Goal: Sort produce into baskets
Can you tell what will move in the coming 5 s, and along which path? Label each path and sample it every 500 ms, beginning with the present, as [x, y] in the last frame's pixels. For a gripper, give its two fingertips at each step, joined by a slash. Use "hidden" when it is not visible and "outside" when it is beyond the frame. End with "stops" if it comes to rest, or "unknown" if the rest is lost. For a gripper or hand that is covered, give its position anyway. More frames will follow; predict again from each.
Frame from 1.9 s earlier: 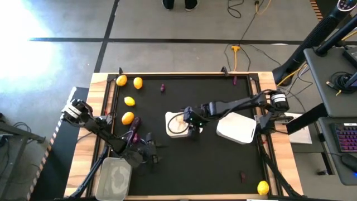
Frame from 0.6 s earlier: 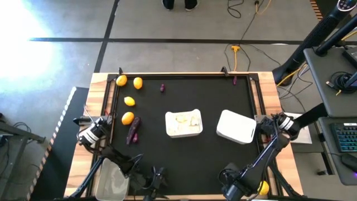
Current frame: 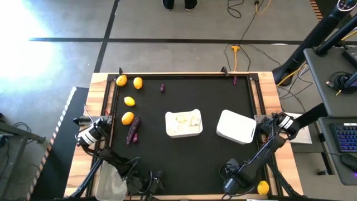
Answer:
left gripper: [163, 189]/[161, 200] [163, 189]/[161, 200] [167, 186]/[168, 199] [172, 178]/[169, 189] [174, 165]/[171, 176] [176, 153]/[173, 162] [177, 141]/[175, 149] [168, 138]/[164, 146] [162, 136]/[158, 144] [166, 136]/[162, 144] [172, 140]/[168, 148]
right gripper: [239, 179]/[245, 176] [235, 174]/[240, 172] [219, 157]/[223, 154] [225, 120]/[228, 116] [224, 109]/[228, 105] [224, 98]/[229, 94] [223, 88]/[229, 83] [229, 82]/[237, 80] [232, 80]/[237, 80] [230, 84]/[235, 83] [223, 105]/[227, 102]

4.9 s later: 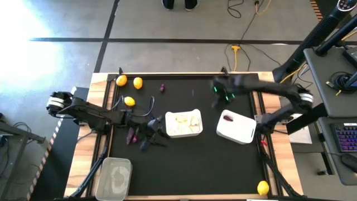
small purple eggplant: [228, 118] hidden hidden [227, 117] [225, 124] [223, 131] [223, 131] [222, 127] [220, 122] stops
small purple eggplant: hidden hidden hidden [237, 122] [237, 127] [236, 132] [236, 132] [234, 128] [231, 123] stops
white plastic basket: [236, 127] [236, 127] [236, 127] [236, 127] [236, 133] [237, 138] [237, 138] [235, 134] [233, 129] stops
left gripper: [170, 138]/[167, 146] [179, 147]/[175, 155] [184, 135]/[180, 142] [185, 130]/[181, 137] [185, 128]/[182, 136] [183, 126]/[180, 134] [176, 125]/[172, 132] [170, 124]/[164, 130] [167, 113]/[159, 120] [163, 101]/[161, 108] [165, 95]/[160, 100]
right gripper: [220, 100]/[224, 98] [233, 124]/[236, 120] [234, 124]/[237, 119] [230, 119]/[234, 114] [230, 122]/[233, 118] [232, 128]/[234, 124] [232, 128]/[234, 124] [227, 123]/[229, 118] [211, 108]/[212, 101] [193, 105]/[194, 97] [197, 110]/[197, 102]

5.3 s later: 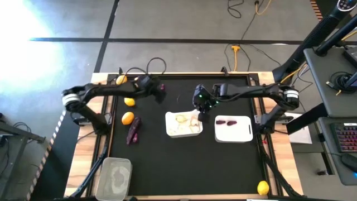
small purple eggplant: [162, 88] [162, 87] hidden hidden [173, 83] hidden [186, 97] stops
left gripper: [166, 92]/[160, 95] [167, 88]/[159, 89] [169, 91]/[165, 93] [177, 92]/[172, 93] [179, 85]/[175, 88] [186, 92]/[182, 95] [183, 95]/[179, 99] [172, 100]/[169, 103] [163, 106]/[160, 109] [162, 109]/[159, 112] [163, 115]/[159, 117]
right gripper: [199, 113]/[199, 106] [213, 121]/[213, 113] [216, 120]/[217, 112] [215, 121]/[216, 113] [215, 120]/[215, 113] [213, 118]/[213, 111] [207, 114]/[208, 106] [197, 107]/[198, 99] [187, 99]/[187, 90] stops

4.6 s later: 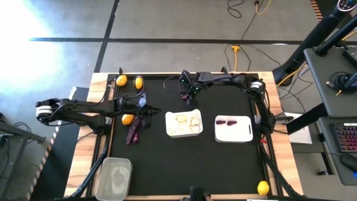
left gripper: [162, 110]/[158, 112] [163, 116]/[160, 118] [164, 121]/[161, 124] [164, 118]/[162, 121] [169, 116]/[167, 119] [170, 118]/[168, 123] [163, 119]/[162, 128] [148, 126]/[144, 134] [139, 134]/[133, 140] [139, 137]/[133, 140] [138, 137]/[134, 140]
right gripper: [186, 100]/[185, 93] [186, 97]/[185, 91] [185, 95]/[185, 89] [205, 112]/[205, 107] [221, 129]/[223, 125] [223, 130]/[227, 126] [217, 127]/[222, 121] [197, 120]/[202, 111] [191, 128]/[196, 118] [196, 134]/[201, 124] [197, 135]/[201, 126]

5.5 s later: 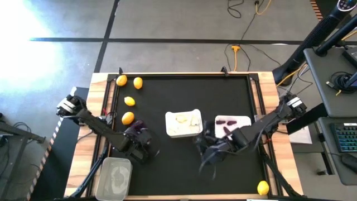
small purple eggplant: [227, 131] [227, 131] [227, 131] [227, 131] [227, 131] [227, 131] hidden hidden [221, 126] stops
small purple eggplant: hidden hidden [183, 166] [187, 162] [193, 155] [196, 151] hidden hidden hidden hidden hidden
large purple eggplant: [133, 128] [133, 128] [133, 128] [133, 128] [133, 128] [133, 128] [133, 128] [133, 128] [133, 128] [133, 128] [141, 132]
left gripper: [148, 139]/[144, 142] [162, 149]/[160, 153] [177, 159]/[176, 164] [182, 163]/[181, 169] [181, 162]/[179, 169] [175, 158]/[171, 167] [158, 148]/[154, 157] [137, 136]/[140, 144] [127, 128]/[135, 135] [128, 127]/[134, 133] [138, 130]/[142, 136]
right gripper: [194, 143]/[198, 134] [190, 155]/[193, 147] [186, 168]/[188, 159] [188, 168]/[189, 160] [193, 160]/[195, 154] [209, 144]/[213, 140] [225, 134]/[230, 130] [226, 135]/[233, 131] [218, 144]/[222, 138] [213, 151]/[214, 143] [212, 151]/[214, 145]

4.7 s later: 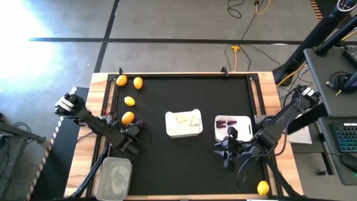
large purple eggplant: [133, 128] [153, 143] [177, 164] [185, 172] [187, 171] [187, 170] [192, 160] [210, 138] [228, 125] [230, 126] [232, 127]
left gripper: [129, 127]/[134, 132] [151, 140]/[154, 146] [177, 160]/[177, 168] [184, 169]/[184, 176] [185, 167]/[184, 174] [185, 167]/[184, 174] [179, 170]/[182, 179] [172, 172]/[176, 181] [170, 167]/[174, 176] [176, 168]/[178, 178] [182, 169]/[182, 179]
right gripper: [213, 151]/[214, 145] [211, 150]/[212, 144] [207, 154]/[208, 149] [202, 165]/[202, 159] [194, 172]/[195, 164] [189, 174]/[190, 167] [195, 164]/[197, 158] [212, 143]/[216, 137] [228, 133]/[233, 128] [230, 149]/[235, 143] [232, 166]/[237, 159]

